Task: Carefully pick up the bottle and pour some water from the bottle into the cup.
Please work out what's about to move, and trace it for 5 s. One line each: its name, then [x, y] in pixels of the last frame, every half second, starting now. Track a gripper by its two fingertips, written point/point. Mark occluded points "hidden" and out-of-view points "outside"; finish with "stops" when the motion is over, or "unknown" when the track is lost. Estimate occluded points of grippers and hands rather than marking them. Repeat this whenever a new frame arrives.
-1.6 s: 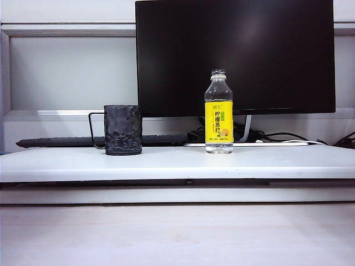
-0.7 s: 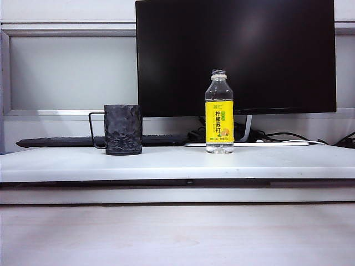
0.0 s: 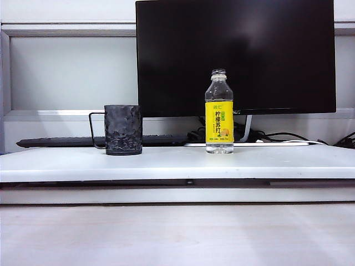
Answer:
clear bottle with yellow label: [219, 112] [219, 112] [219, 112] [219, 112] [219, 112] [219, 112] [216, 109] [212, 103] [197, 77] [182, 69] [168, 75]
robot's left gripper: outside [73, 33]/[101, 5] [84, 77]/[115, 59] [84, 75]/[115, 58] [84, 83]/[115, 65] [84, 85]/[115, 68] [83, 86]/[114, 69] [83, 87]/[114, 69] [83, 87]/[114, 70] [80, 76]/[112, 61] [80, 76]/[112, 61]
robot's right gripper: outside outside/[252, 11] [212, 75]/[240, 79] [211, 107]/[238, 109] [207, 103]/[234, 104] [204, 114]/[231, 114] [209, 114]/[222, 114] [205, 108]/[217, 109] [184, 72]/[197, 72] [184, 72]/[196, 66] [164, 77]/[173, 66]

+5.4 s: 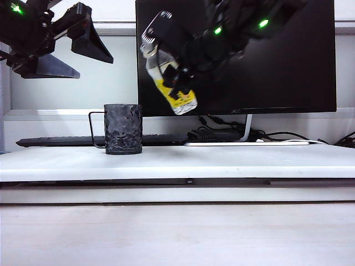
clear bottle with yellow label: [167, 81] [163, 98] [162, 105] [160, 100] [158, 96] [156, 92] [155, 91] [155, 89] [155, 89] [154, 87] [153, 87]
robot's left gripper: [80, 76]/[112, 61] [83, 83]/[115, 70] [87, 82]/[118, 68] [92, 85]/[122, 69] [99, 84]/[129, 67] [97, 82]/[127, 66] [92, 82]/[123, 69] [90, 81]/[121, 71] [88, 80]/[120, 73] [85, 80]/[117, 74] [85, 80]/[117, 74]
robot's right gripper: [164, 84]/[172, 71] [159, 102]/[165, 89] [157, 111]/[161, 96] [157, 105]/[160, 89] [157, 104]/[159, 89] [153, 98]/[155, 82] [153, 98]/[154, 82] [154, 98]/[153, 82] [154, 98]/[153, 81] [153, 95]/[152, 79] [153, 95]/[152, 79]

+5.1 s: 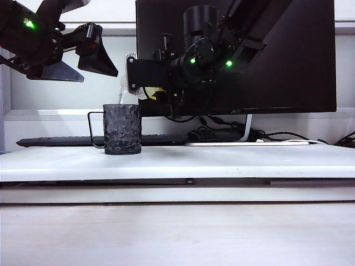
clear bottle with yellow label: [153, 86] [152, 82] [152, 84] [152, 84] [152, 85] [152, 86] [152, 86] [153, 86] [154, 84] [170, 50] [194, 53]
robot's left gripper: [85, 80]/[117, 74] [84, 79]/[117, 74] [84, 81]/[117, 75] [84, 81]/[117, 75] [84, 81]/[117, 76] [84, 82]/[117, 76] [84, 83]/[116, 77] [84, 84]/[116, 78] [83, 84]/[116, 78] [77, 53]/[110, 45] [51, 3]/outside
robot's right gripper: [152, 94]/[151, 78] [151, 90]/[150, 74] [151, 93]/[150, 76] [151, 93]/[150, 77] [151, 95]/[150, 79] [152, 95]/[150, 79] [152, 95]/[149, 79] [152, 95]/[149, 79] [150, 93]/[152, 78] [163, 60]/[174, 50] [195, 27]/[211, 24]

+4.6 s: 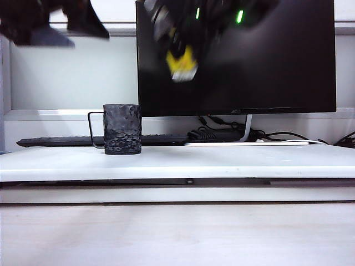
clear bottle with yellow label: [173, 43] [197, 54] [216, 75] [226, 111] [227, 112] stops
robot's left gripper: [75, 46]/[108, 38] [45, 0]/outside outside [13, 18]/[51, 3] [15, 17]/[53, 2] [16, 14]/outside [16, 14]/outside outside outside outside outside
robot's right gripper: [168, 50]/[181, 41] [197, 33]/[214, 31] [211, 92]/[229, 89] [218, 115]/[236, 113] [219, 117]/[235, 116] [220, 119]/[237, 119] [210, 137]/[251, 133] [214, 89]/[255, 88] outside outside [325, 73]/outside

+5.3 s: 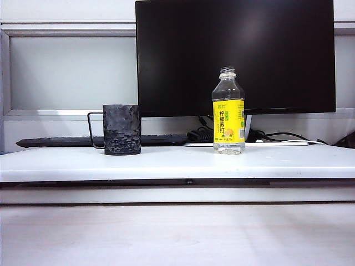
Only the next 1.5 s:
robot's right gripper: [354, 129]/outside outside outside outside

